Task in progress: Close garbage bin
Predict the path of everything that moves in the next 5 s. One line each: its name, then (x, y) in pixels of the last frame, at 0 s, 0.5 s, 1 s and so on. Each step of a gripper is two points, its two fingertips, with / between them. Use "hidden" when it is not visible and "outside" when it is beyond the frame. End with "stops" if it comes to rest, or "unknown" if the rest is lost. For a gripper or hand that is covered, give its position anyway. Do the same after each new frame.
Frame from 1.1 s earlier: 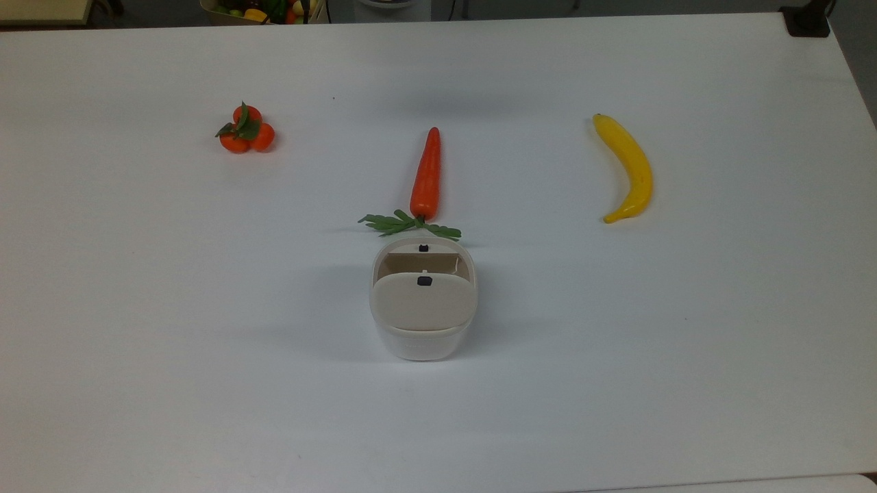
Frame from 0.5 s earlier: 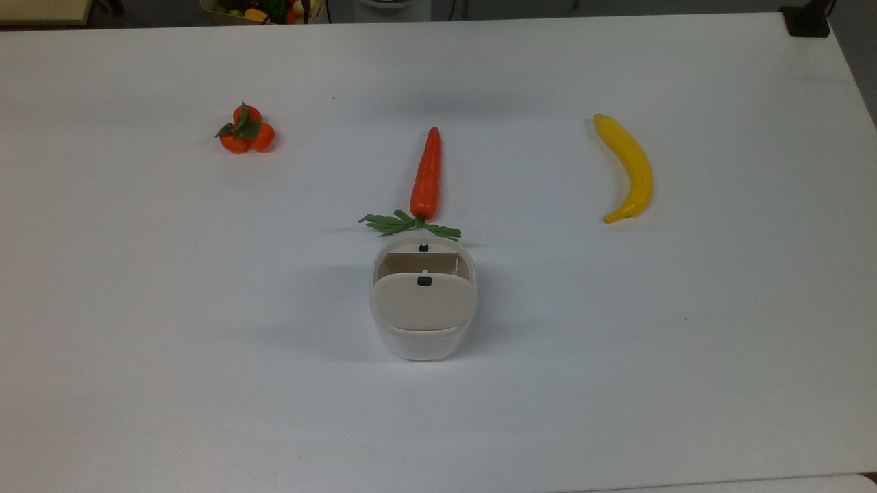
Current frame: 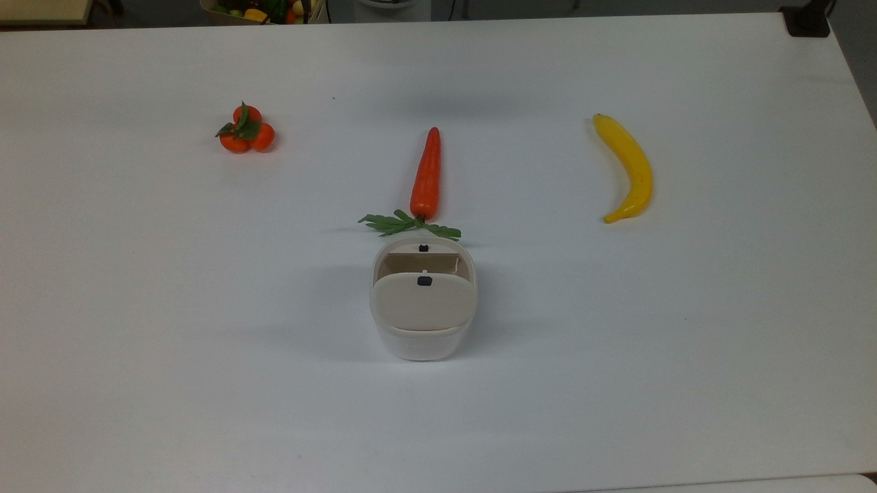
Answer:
gripper: (311, 11)/(391, 3) (338, 21)/(369, 17) (365, 36)/(366, 35) (377, 85)/(378, 85) (374, 151)/(375, 151) (392, 211)/(392, 211) (381, 264)/(382, 264) (394, 295)/(395, 295) (404, 294)/(404, 294) (418, 277)/(419, 277) (426, 261)/(427, 261)

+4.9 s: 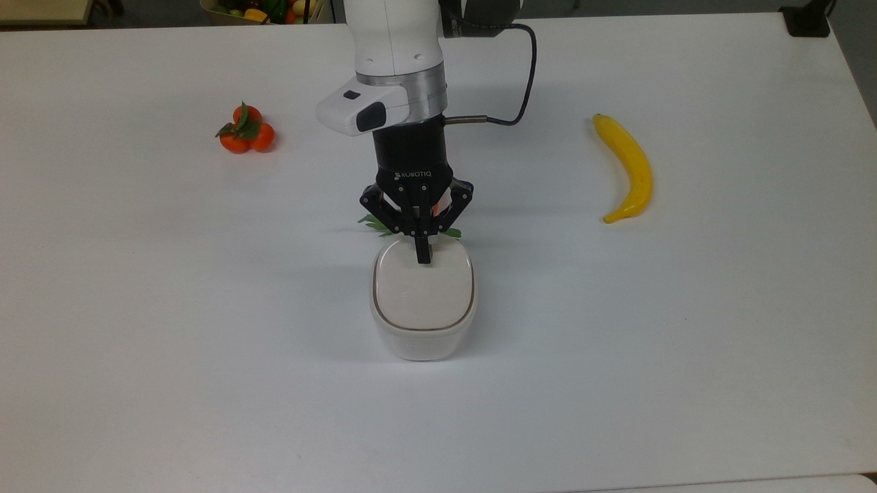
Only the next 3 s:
gripper: (426, 263)/(427, 263) (431, 258)/(432, 258) (431, 258)/(432, 258) (429, 249)/(430, 249) (411, 154)/(432, 153) (374, 39)/(450, 32) outside

